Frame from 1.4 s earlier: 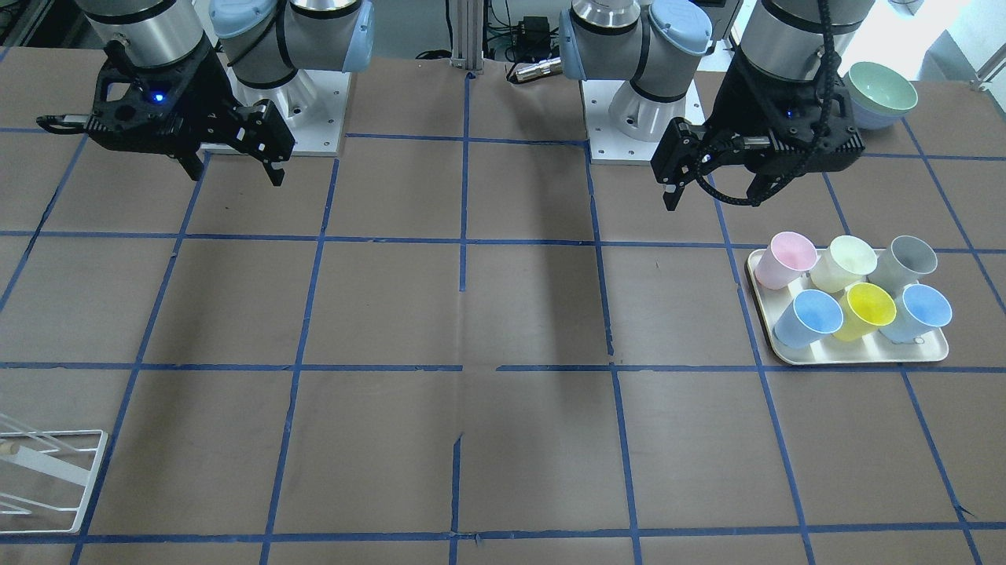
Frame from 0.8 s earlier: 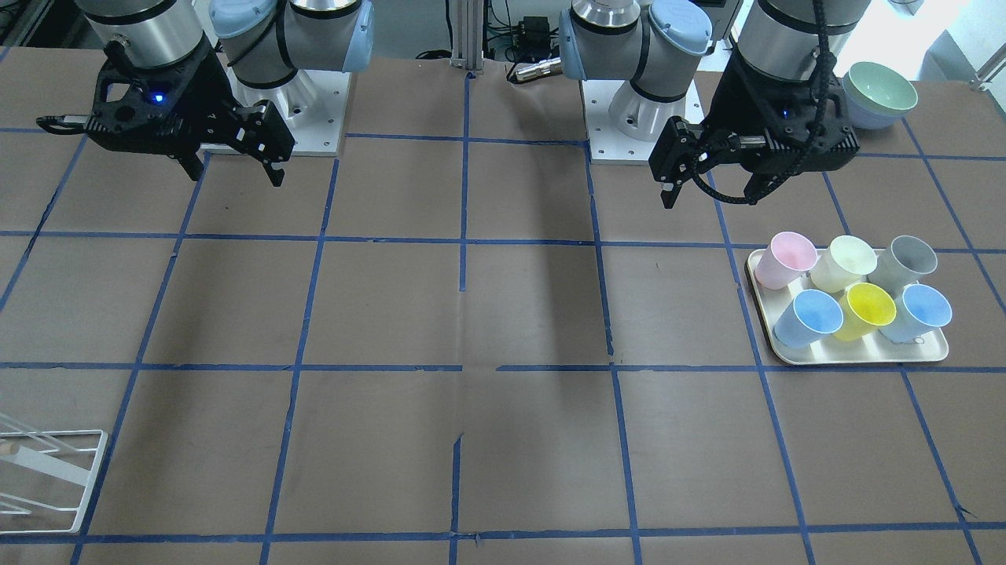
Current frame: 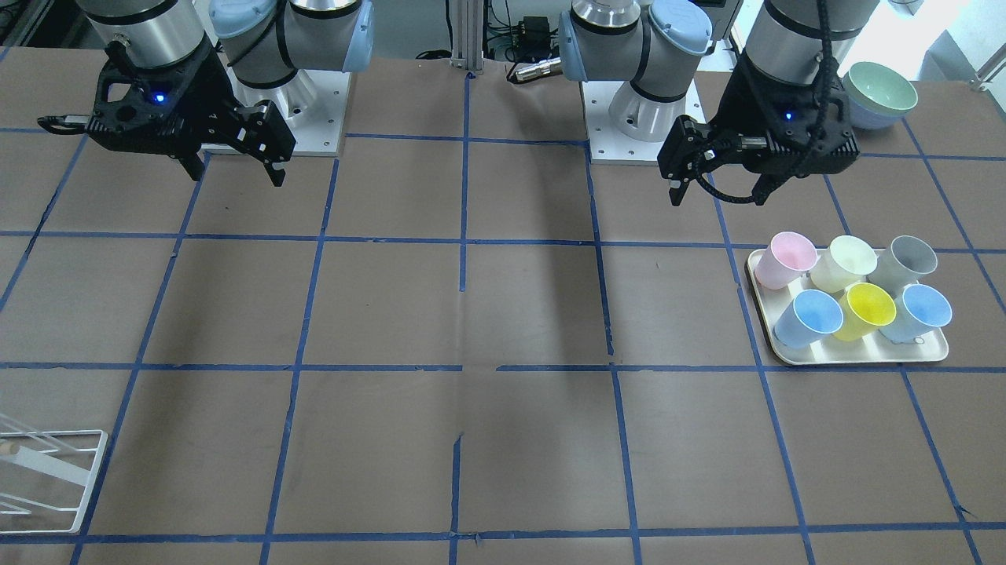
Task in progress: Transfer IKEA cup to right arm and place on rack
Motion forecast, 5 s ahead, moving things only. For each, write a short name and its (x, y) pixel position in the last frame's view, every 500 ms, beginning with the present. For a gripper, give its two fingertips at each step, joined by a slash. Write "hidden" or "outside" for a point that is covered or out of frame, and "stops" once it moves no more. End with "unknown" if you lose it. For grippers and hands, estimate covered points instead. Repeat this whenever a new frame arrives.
light blue cup: (918, 312) (918, 312) (918, 312) (918, 312) (918, 312) (918, 312) (918, 312) (918, 312) (917, 312) (917, 311) (909, 294)
robot's left gripper: (758, 203)/(682, 203) (854, 223)/(777, 216) (947, 247)/(874, 228) (949, 287)/(885, 264) (923, 319)/(867, 287) (944, 327)/(887, 294) (973, 322)/(914, 293) (987, 334)/(930, 307) (961, 336)/(919, 315) (936, 329)/(934, 328) (959, 316)/(957, 315)
robot's right gripper: (277, 183)/(204, 178) (283, 181)/(210, 176) (298, 177)/(227, 176) (386, 146)/(327, 168) (444, 90)/(401, 132) (469, 53)/(450, 111) (454, 44)/(455, 109) (456, 58)/(457, 122) stops

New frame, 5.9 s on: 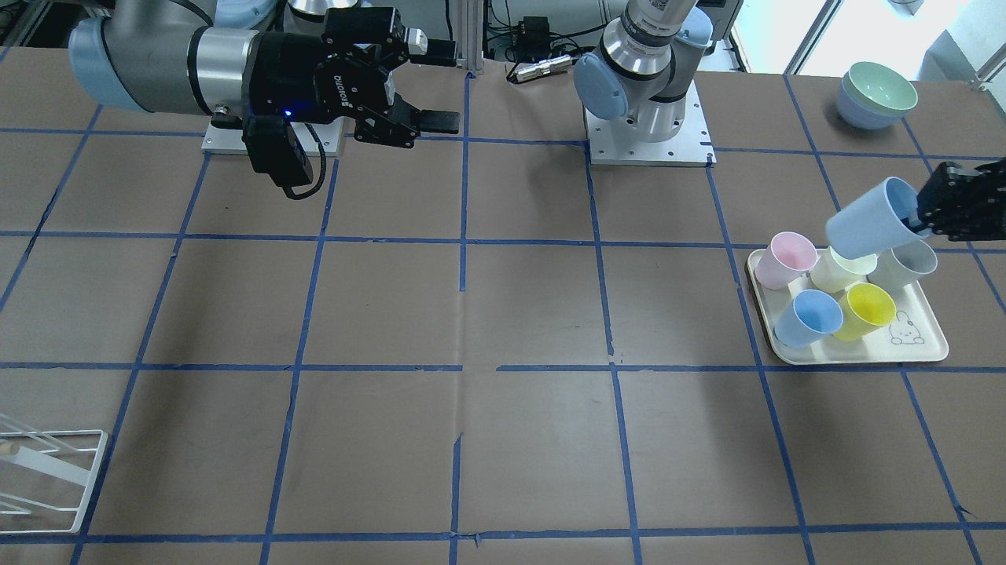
light blue cup: (874, 218) (761, 182) (655, 154) (575, 144) (548, 131) (521, 119) (511, 115) (511, 117) (508, 119) (477, 135) (425, 165)
robot's left gripper: (873, 232)/(872, 231) (761, 204)/(760, 203) (660, 178)/(660, 176) (570, 166)/(570, 164) (534, 150)/(534, 148) (517, 139)/(517, 137) (513, 139)/(513, 137) (513, 139)/(513, 138) (513, 141)/(513, 138) (522, 153)/(517, 122) (537, 164)/(529, 115)
robot's right gripper: (456, 61)/(459, 122) (456, 65)/(459, 125) (454, 96)/(459, 149) (450, 85)/(463, 139) (459, 85)/(471, 138) (459, 89)/(472, 139) (471, 89)/(482, 138) (483, 95)/(490, 138) (490, 103)/(495, 132) (477, 110)/(483, 138) (394, 140)/(413, 168)

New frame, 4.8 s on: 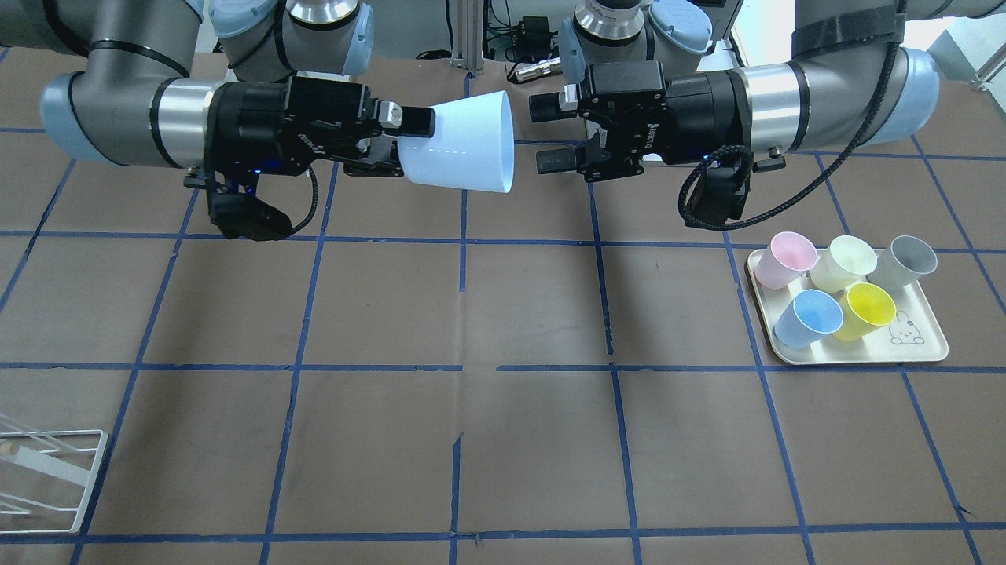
light blue cup: (459, 144) (377, 193) (294, 242) (204, 265) (109, 291) (9, 342) (2, 366) (2, 388) (7, 403) (14, 411) (20, 412)
robot's left gripper: (533, 160)/(526, 113) (554, 176)/(533, 133) (609, 192)/(558, 162) (677, 212)/(604, 202) (732, 225)/(656, 230) stops
robot's right gripper: (435, 126)/(448, 154) (368, 162)/(382, 187) (303, 225)/(285, 236) (194, 254)/(152, 252) (55, 283)/(6, 271) outside outside outside outside (10, 399)/outside (17, 402)/outside

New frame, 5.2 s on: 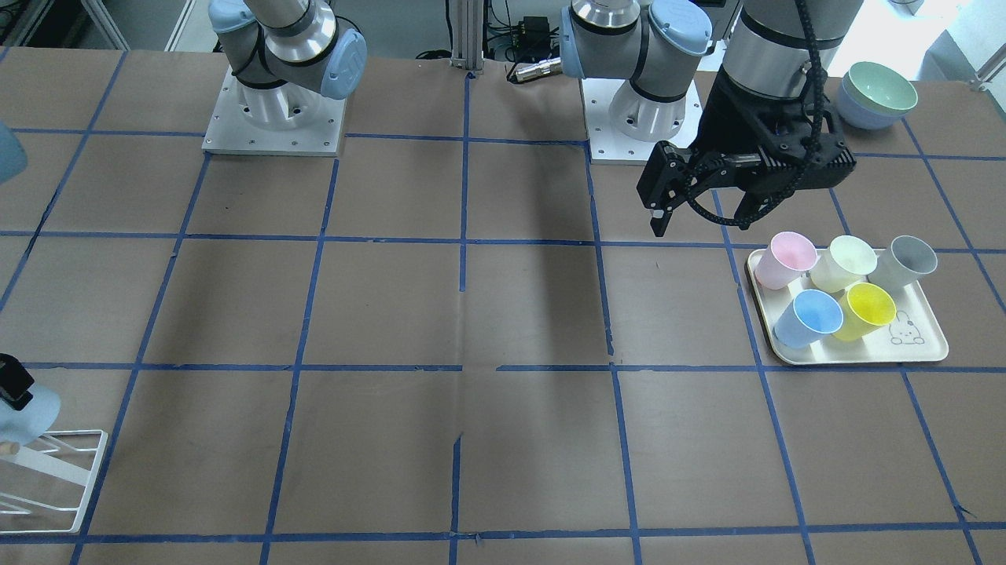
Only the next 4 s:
robot's right gripper: (19, 403)/outside (18, 410)/outside (15, 410)/outside (20, 348)/outside (127, 279)/(54, 261) (253, 211)/(178, 200) (299, 160)/(225, 155) (295, 157)/(221, 154) (280, 159)/(206, 154)

